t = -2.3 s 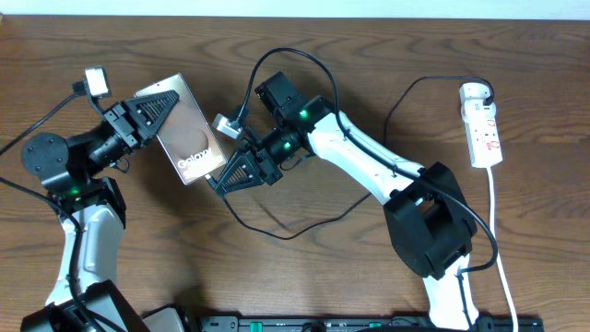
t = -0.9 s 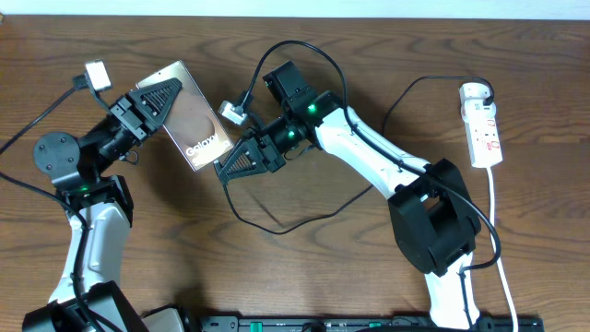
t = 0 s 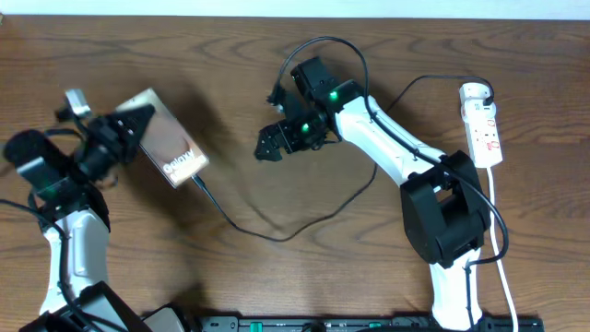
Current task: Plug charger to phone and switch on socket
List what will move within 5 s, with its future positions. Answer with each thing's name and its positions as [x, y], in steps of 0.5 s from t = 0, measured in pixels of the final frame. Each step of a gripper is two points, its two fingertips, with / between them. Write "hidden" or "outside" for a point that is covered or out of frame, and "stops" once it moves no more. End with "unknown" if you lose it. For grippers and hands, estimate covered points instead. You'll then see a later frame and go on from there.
Galaxy phone: [162, 137] [173, 171] [183, 198] [190, 197] [193, 191] stops
black charger cable: [363, 188] [373, 197] [382, 205] [385, 208] stops
robot's left gripper: [151, 108]/[151, 108] [162, 182]/[163, 181] [163, 184]/[165, 180] [163, 190]/[168, 178] [163, 190]/[168, 178] [119, 147]/[137, 124] [144, 139]/[171, 125] [147, 142]/[172, 126] stops
robot's right gripper: [259, 154]/[290, 144] [273, 148]/[308, 138] [273, 148]/[308, 139] [273, 148]/[308, 139] [273, 148]/[308, 139] [278, 148]/[314, 139] [380, 35]/[433, 34] [531, 50]/[588, 64] [480, 96]/[522, 103] [469, 105]/[507, 113] [456, 115]/[492, 124]

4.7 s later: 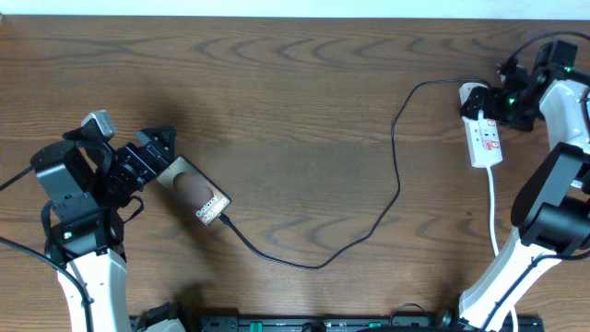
robot's right gripper: [462, 112]/[500, 121] [456, 113]/[491, 122] [456, 111]/[491, 120] [455, 112]/[491, 119] [452, 110]/[488, 117] [453, 109]/[488, 118] [445, 110]/[479, 124] [449, 111]/[486, 124] stops

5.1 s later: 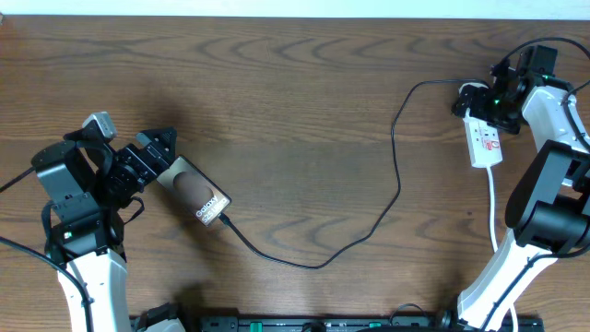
robot's left gripper: [148, 148]/[173, 130] [148, 148]/[173, 130] [149, 149]/[174, 130] [149, 149]/[174, 130] [149, 149]/[174, 130] [156, 150]/[181, 132] [149, 162]/[188, 151] [159, 171]/[205, 176] [167, 186]/[211, 191] stops
robot's right gripper: [453, 109]/[490, 121] [452, 107]/[488, 121] [453, 107]/[488, 123] [460, 110]/[495, 129] [494, 85]/[531, 115] stops

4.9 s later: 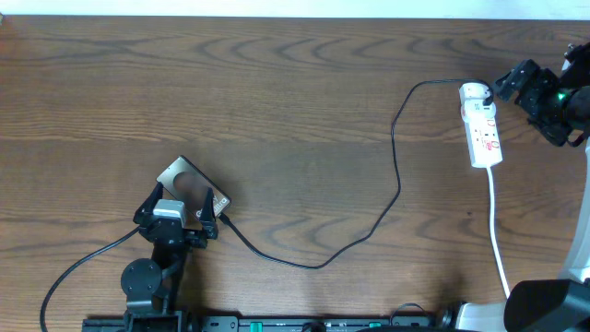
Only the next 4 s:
robot's right gripper: [495, 84]/[531, 116] [495, 84]/[532, 116] [495, 57]/[541, 81] [431, 131]/[491, 119] [416, 188]/[468, 179] [418, 192]/[470, 184] stops

